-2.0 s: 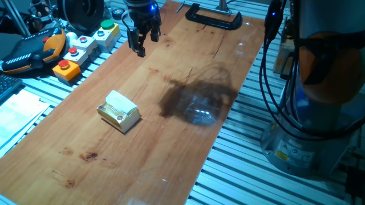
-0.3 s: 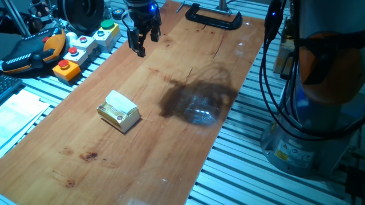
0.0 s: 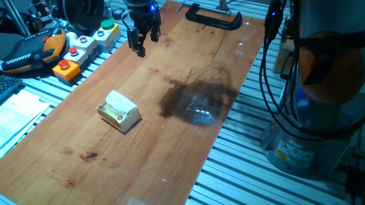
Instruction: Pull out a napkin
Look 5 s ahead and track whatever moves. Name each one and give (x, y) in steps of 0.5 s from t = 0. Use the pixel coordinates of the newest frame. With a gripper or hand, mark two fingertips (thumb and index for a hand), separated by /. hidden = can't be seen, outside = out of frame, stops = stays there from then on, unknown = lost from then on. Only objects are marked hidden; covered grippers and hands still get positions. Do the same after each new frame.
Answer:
gripper: (142, 55)/(155, 41) (146, 55)/(153, 44) (149, 52)/(151, 49) (150, 51)/(150, 51) (150, 50)/(150, 50) (150, 51)/(150, 51) (149, 51)/(149, 51) (149, 52)/(149, 52) (133, 59)/(138, 54) (118, 71)/(132, 59) (113, 84)/(128, 70)

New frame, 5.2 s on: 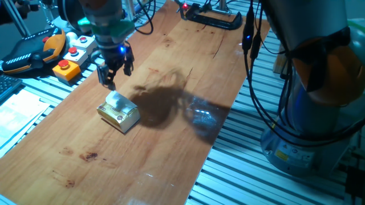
white napkin: (120, 102) (120, 102) (121, 102) (121, 103) (121, 103) (121, 103) (120, 104) (119, 102) (119, 100) (119, 96) (118, 90)
gold tissue pack: (119, 116) (119, 116) (119, 116) (119, 116) (119, 116) (119, 116) (119, 116) (119, 116) (119, 115) (120, 112) (121, 108)
gripper: (112, 87)/(128, 74) (109, 97)/(125, 83) (108, 101)/(124, 88) (109, 103)/(124, 92) (112, 103)/(121, 95) (112, 100)/(119, 94) (113, 98)/(117, 95) (114, 95)/(114, 95) (111, 91)/(111, 91) (109, 85)/(110, 85) (108, 78)/(108, 78)

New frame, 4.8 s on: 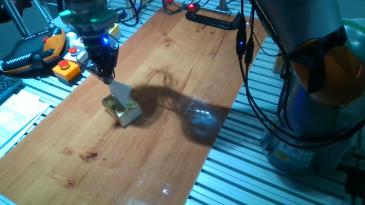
white napkin: (120, 93) (116, 85) (118, 81) (125, 73) (125, 69) (121, 72) (124, 72) stops
gripper: (109, 81)/(109, 81) (108, 73)/(108, 73) (109, 64)/(109, 64) (115, 54)/(115, 54) (116, 57)/(120, 52) (114, 61)/(123, 47) (117, 61)/(127, 46) (118, 62)/(127, 46) stops

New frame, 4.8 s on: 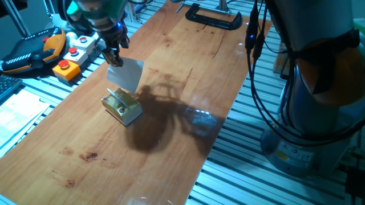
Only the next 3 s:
white napkin: (125, 74) (126, 73) (126, 71) (126, 69) (125, 70) (136, 91) (136, 91)
human hand: outside outside outside outside (106, 60)/(116, 64) (39, 67)/(48, 72) outside
gripper: (120, 64)/(126, 47) (120, 61)/(128, 47) (121, 57)/(130, 42) (120, 57)/(131, 43) (116, 58)/(126, 43) (115, 58)/(126, 44) (108, 63)/(118, 53)

